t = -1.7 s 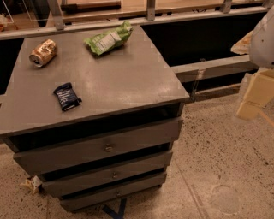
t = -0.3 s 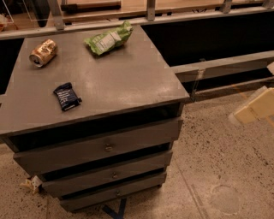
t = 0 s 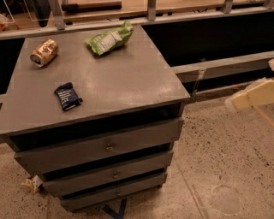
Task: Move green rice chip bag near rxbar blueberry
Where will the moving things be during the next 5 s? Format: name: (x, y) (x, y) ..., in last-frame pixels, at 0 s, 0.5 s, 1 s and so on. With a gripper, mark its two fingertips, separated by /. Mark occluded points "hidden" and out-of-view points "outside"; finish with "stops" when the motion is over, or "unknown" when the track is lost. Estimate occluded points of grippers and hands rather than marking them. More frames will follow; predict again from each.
robot gripper with yellow fingers: (227, 104)/(270, 62) (226, 64)/(272, 32) (214, 38)/(262, 11) (203, 21)/(250, 0) (202, 10)/(247, 0) (192, 21)/(235, 0) (179, 30)/(218, 0) (166, 36)/(202, 2) (156, 39)/(188, 7) (150, 37)/(180, 9) (145, 35)/(173, 10)

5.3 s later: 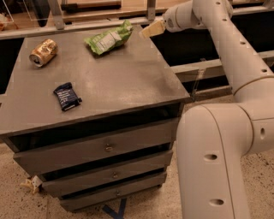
robot gripper with yellow fingers: (141, 34)/(168, 11) (134, 33)/(161, 11) (127, 32)/(154, 12) (121, 32)/(147, 14) (115, 34)/(140, 17) (110, 34)/(136, 19) (105, 33)/(131, 22) (102, 32)/(124, 27) (104, 34)/(120, 30) (106, 37)/(116, 33) (110, 34)/(118, 31)

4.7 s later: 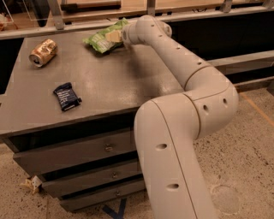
green rice chip bag: (107, 37) (112, 33) (118, 29) (123, 24) (130, 18) (134, 19) (134, 22) (131, 26) (125, 34) (119, 44) (114, 52)
robot gripper with yellow fingers: (106, 37)/(115, 34) (112, 33)/(120, 30) (118, 28)/(124, 26) (125, 22)/(130, 21) (131, 15)/(136, 14) (137, 16)/(142, 14) (139, 18)/(143, 16) (137, 21)/(142, 20) (130, 30)/(135, 28) (123, 40)/(128, 37) (118, 48)/(123, 46)

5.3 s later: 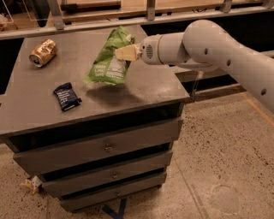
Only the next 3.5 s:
green rice chip bag: (111, 58) (109, 62) (108, 64) (108, 66) (109, 69) (111, 72) stops
robot gripper with yellow fingers: (115, 54)/(120, 51) (113, 58)/(118, 55) (113, 59)/(118, 56) (112, 60)/(119, 56) (105, 62)/(125, 52) (102, 62)/(134, 47) (110, 58)/(145, 43) (126, 53)/(162, 38)

